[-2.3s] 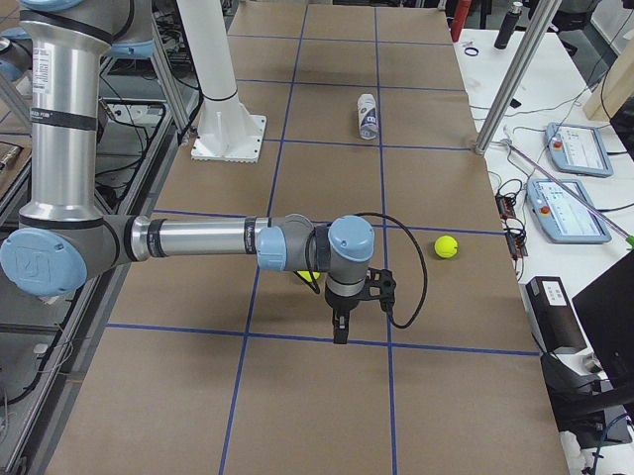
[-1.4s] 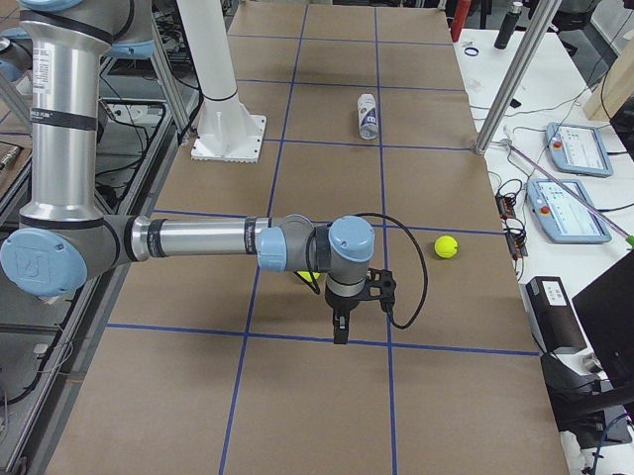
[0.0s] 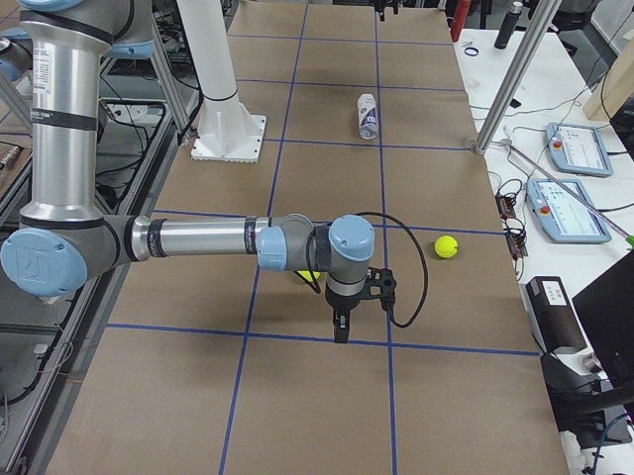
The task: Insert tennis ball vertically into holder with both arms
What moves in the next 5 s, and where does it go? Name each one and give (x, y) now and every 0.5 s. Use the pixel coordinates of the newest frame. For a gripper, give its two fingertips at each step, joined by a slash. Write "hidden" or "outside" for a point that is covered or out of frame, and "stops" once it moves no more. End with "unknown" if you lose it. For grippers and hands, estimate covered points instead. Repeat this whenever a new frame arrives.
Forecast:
robot's left gripper: (394, 17)/(382, 24) (404, 47)/(386, 53) (395, 78)/(373, 83) (386, 96)/(363, 99) (379, 109)/(357, 112) (380, 119)/(358, 121) (377, 126)/(356, 128) (377, 129)/(356, 132) (377, 132)/(356, 134) stops

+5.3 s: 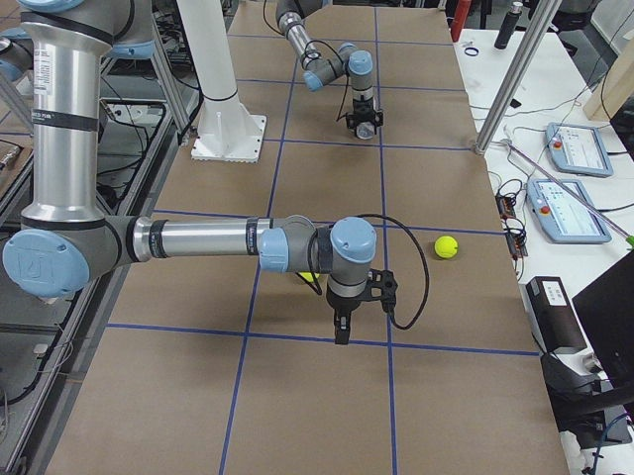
tennis ball can: (365, 117) (370, 108) (373, 101) (373, 99) (372, 98) (374, 106) (375, 114) (373, 117) (371, 121) stops
robot's left gripper: (375, 135)/(357, 137) (379, 128)/(362, 131) (386, 108)/(367, 114) (384, 94)/(363, 100) (386, 74)/(365, 80) (391, 81)/(371, 86) (388, 94)/(369, 99) (385, 102)/(366, 108) (384, 103)/(365, 109) (384, 104)/(363, 110) (382, 109)/(361, 114)

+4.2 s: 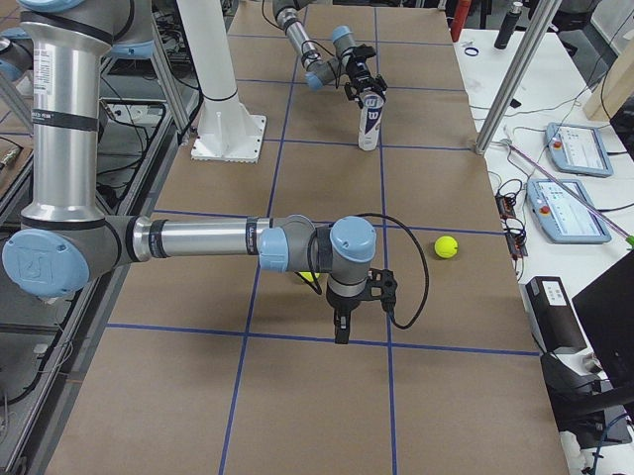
yellow tennis ball: (308, 270) (308, 270) (308, 270) (308, 270) (308, 270) (308, 270) (308, 270) (308, 270) (310, 265) (311, 260) (327, 231)
robot's right gripper: (340, 306)/(340, 339) (340, 305)/(340, 339) (341, 297)/(341, 331) (347, 275)/(346, 307) (349, 245)/(346, 272) (334, 238)/(330, 263) (311, 254)/(311, 278) (310, 256)/(311, 279) (309, 260)/(311, 283) (307, 262)/(309, 279) (325, 231)/(327, 248)

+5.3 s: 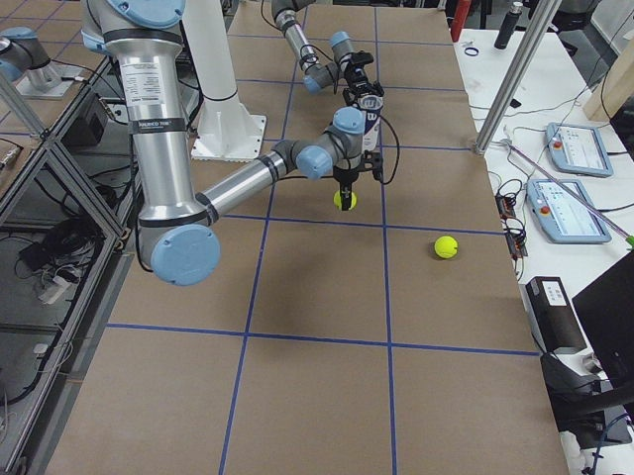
yellow tennis ball: (345, 199) (357, 152) (370, 105) (372, 109) (369, 135) (370, 144) stops
robot's right gripper: (344, 194)/(345, 209) (359, 132)/(357, 146) (371, 94)/(367, 107) (374, 86)/(370, 98) (374, 84)/(369, 100) (374, 84)/(370, 101) (387, 105)/(387, 122) (405, 137)/(412, 155) (428, 184)/(440, 205) (442, 228)/(456, 249) (441, 237)/(456, 256)

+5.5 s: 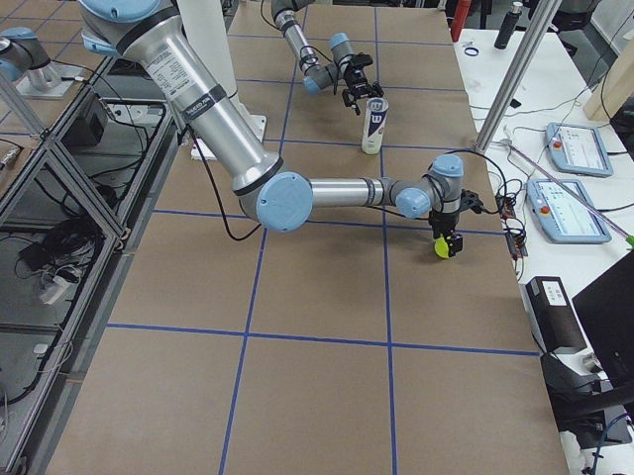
yellow tennis ball: (446, 246) (443, 221) (441, 195) (425, 163) (403, 129) (382, 95) (376, 110) (372, 132) (372, 132) (372, 132) hidden
robot's left gripper: (381, 110)/(360, 115) (381, 110)/(360, 115) (381, 110)/(360, 115) (381, 110)/(360, 116) (381, 110)/(361, 116) (381, 111)/(360, 116) (381, 111)/(360, 116) (381, 111)/(360, 116) (382, 110)/(361, 116) (385, 103)/(365, 109) (390, 89)/(370, 95)
robot's right gripper: (437, 239)/(452, 256) (441, 237)/(451, 249) (438, 198)/(444, 212) (417, 147)/(418, 162) (390, 106)/(388, 120) (377, 86)/(374, 99) (376, 82)/(372, 100) (376, 83)/(373, 100) (381, 96)/(382, 114) (396, 125)/(402, 144) (409, 164)/(419, 185)

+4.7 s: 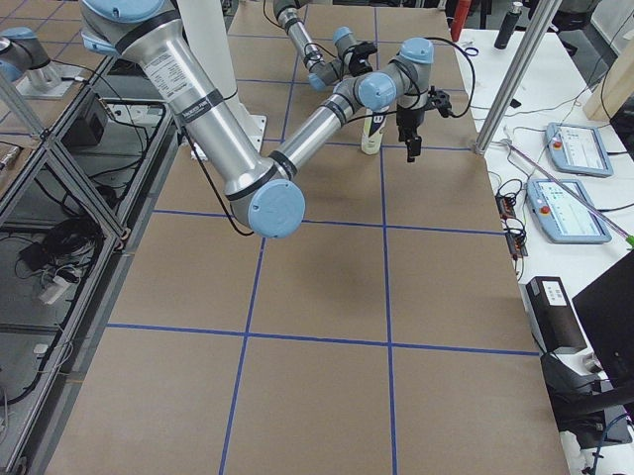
robot's left gripper: (388, 97)/(368, 104) (391, 80)/(371, 86) (400, 57)/(385, 64) (412, 32)/(399, 41) outside/(408, 1) outside outside outside outside stops
robot's right gripper: (402, 143)/(410, 162) (412, 186)/(425, 207) (404, 246)/(417, 273) (383, 286)/(393, 316) (369, 308)/(376, 342) (365, 311)/(371, 345) (364, 312)/(369, 346) (361, 308)/(366, 343) stops

